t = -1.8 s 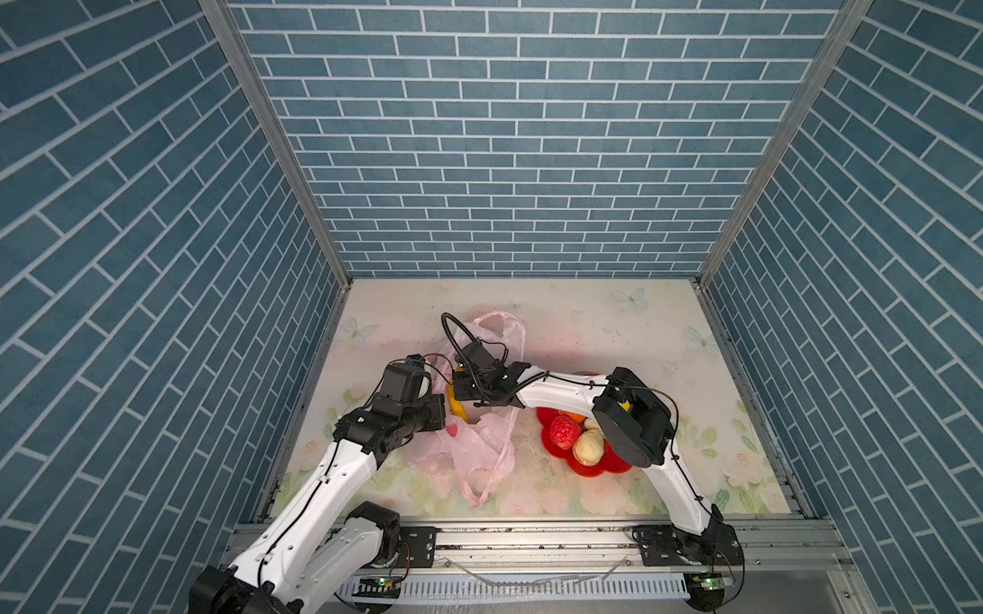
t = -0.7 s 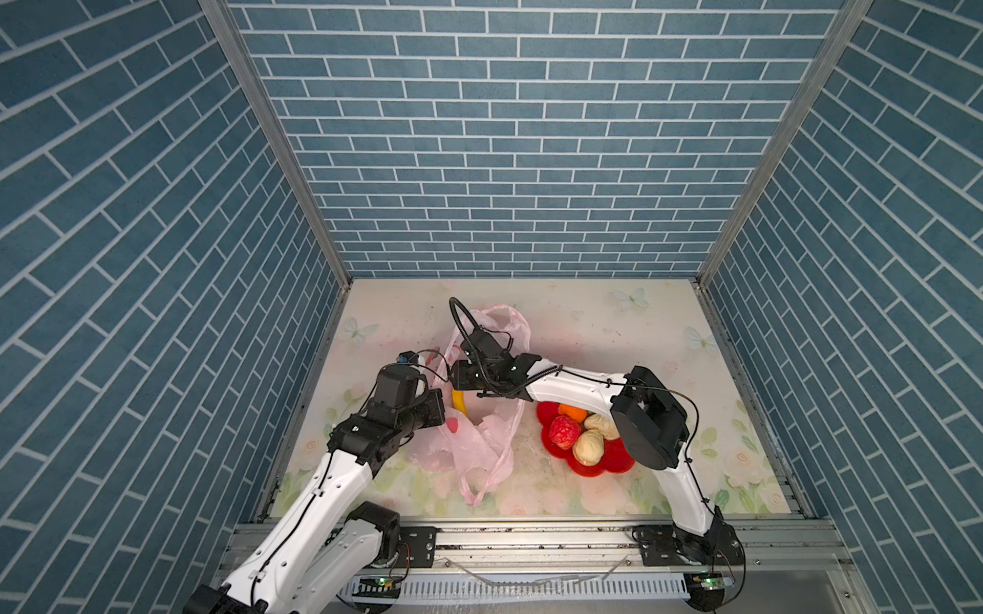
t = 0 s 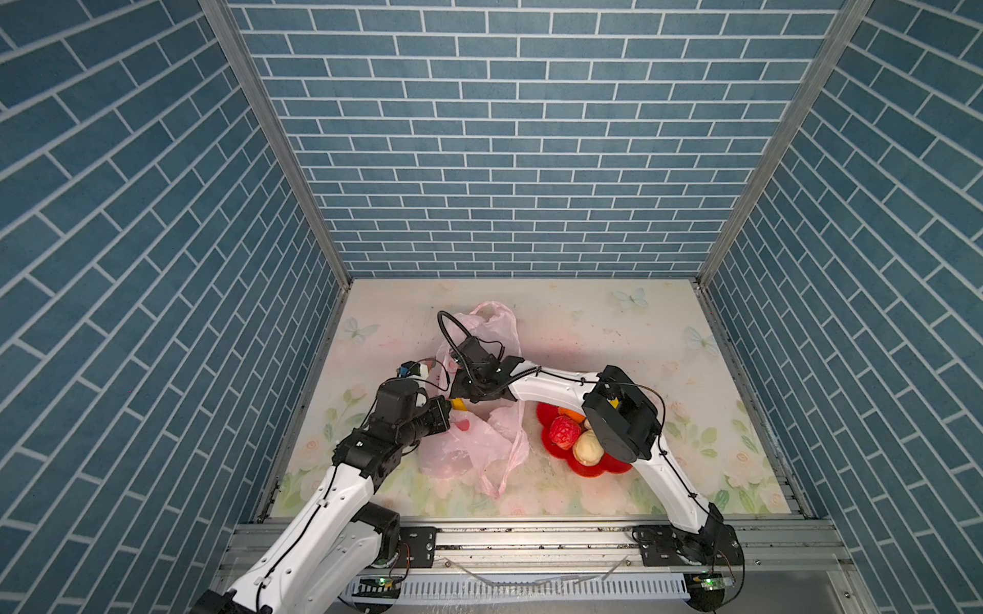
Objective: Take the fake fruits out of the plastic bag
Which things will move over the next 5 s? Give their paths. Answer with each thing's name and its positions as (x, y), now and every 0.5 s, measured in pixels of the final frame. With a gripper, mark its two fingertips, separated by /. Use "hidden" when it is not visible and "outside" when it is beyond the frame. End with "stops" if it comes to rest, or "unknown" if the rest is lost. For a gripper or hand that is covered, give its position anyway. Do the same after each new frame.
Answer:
yellow fake banana: (459, 394) (464, 398) (465, 393) (467, 391) (463, 381) (459, 372) (456, 366) (458, 363) (460, 364) (462, 361) (464, 349)
pink plastic bag: (475, 405) (473, 405) (467, 405) (467, 404) (469, 393) (470, 382) (471, 374) (475, 364) (481, 356) stops
robot's left gripper: (450, 404)/(451, 404) (449, 415)/(450, 415) (433, 436)/(434, 435) (433, 433)/(434, 433) (434, 417)/(434, 417) (433, 398)/(434, 398) (431, 387)/(431, 387) (426, 361)/(427, 361) (425, 347)/(426, 347) stops
robot's right gripper: (446, 386)/(468, 387) (451, 380)/(465, 381) (454, 379)/(464, 380) (454, 378)/(463, 379) (445, 366)/(454, 366) (433, 352)/(442, 353) (434, 346)/(442, 347) (434, 348)/(442, 349) (439, 351)/(446, 351) (441, 354)/(448, 353) (443, 344)/(451, 342)

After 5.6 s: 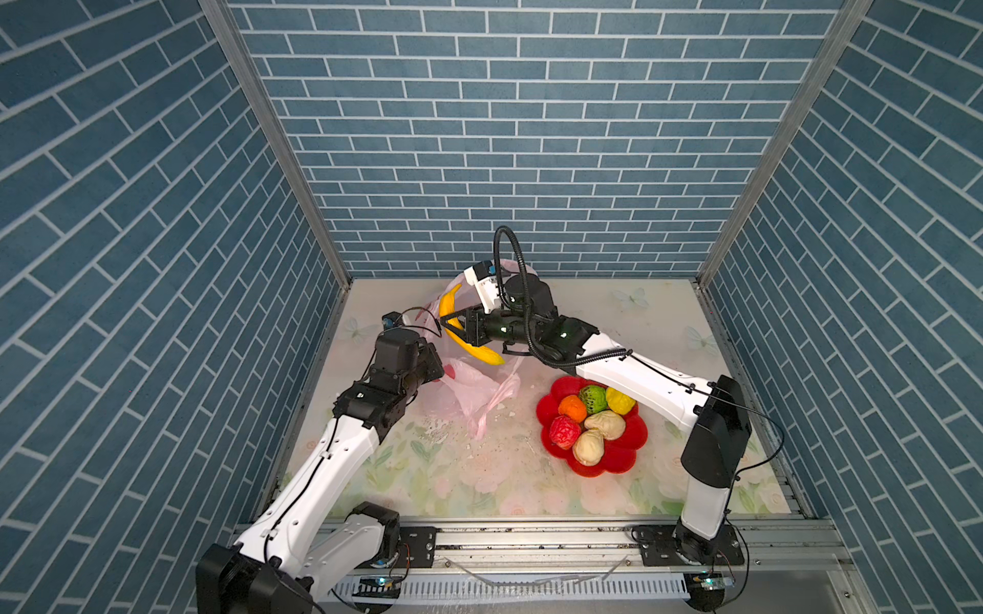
yellow fake banana: (464, 330) (472, 324) (523, 332) (569, 353) (599, 380) (604, 397) (603, 407) (600, 410) (597, 416) stops
pink plastic bag: (473, 356) (462, 370) (464, 360) (472, 352) (478, 350) (478, 344) stops
robot's left gripper: (430, 352)/(430, 351) (415, 345)/(416, 345) (420, 327)/(421, 326) (431, 323)/(432, 322) (434, 331)/(437, 330) (431, 330)/(437, 328) (435, 306)/(441, 305) (428, 306)/(448, 301) (418, 305)/(447, 300) (407, 318)/(438, 314) (403, 326)/(435, 321)
robot's right gripper: (442, 320)/(450, 318) (441, 309)/(449, 306) (497, 317)/(506, 314) (568, 338)/(578, 337) (581, 360)/(592, 360) (581, 374)/(592, 375) (580, 382)/(590, 383) (577, 385)/(587, 386) (577, 394)/(587, 395) stops

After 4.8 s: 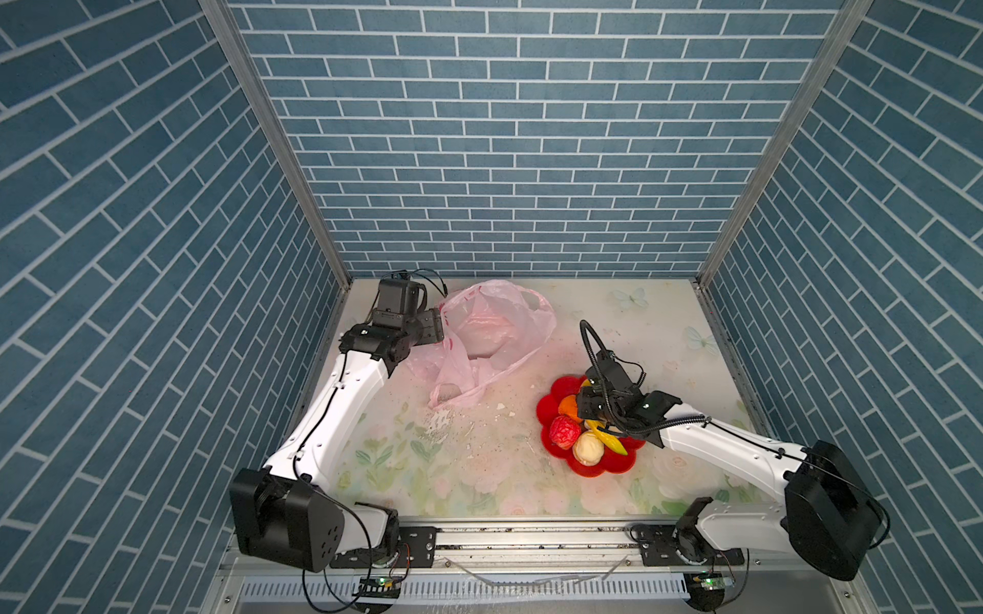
robot's left gripper: (404, 324)/(436, 320) (400, 326)/(434, 320) (397, 327)/(433, 322) (389, 328)/(432, 321) (374, 325)/(420, 318) (341, 355)/(388, 339) (327, 374)/(373, 357) (342, 380)/(384, 367) (358, 366)/(399, 358) (366, 367)/(405, 361) (373, 367)/(412, 363)
robot's right gripper: (577, 399)/(587, 400) (576, 402)/(591, 403) (579, 398)/(597, 401) (589, 392)/(610, 395) (600, 375)/(632, 379) (643, 355)/(683, 366) (663, 352)/(704, 366) (669, 353)/(710, 366) stops

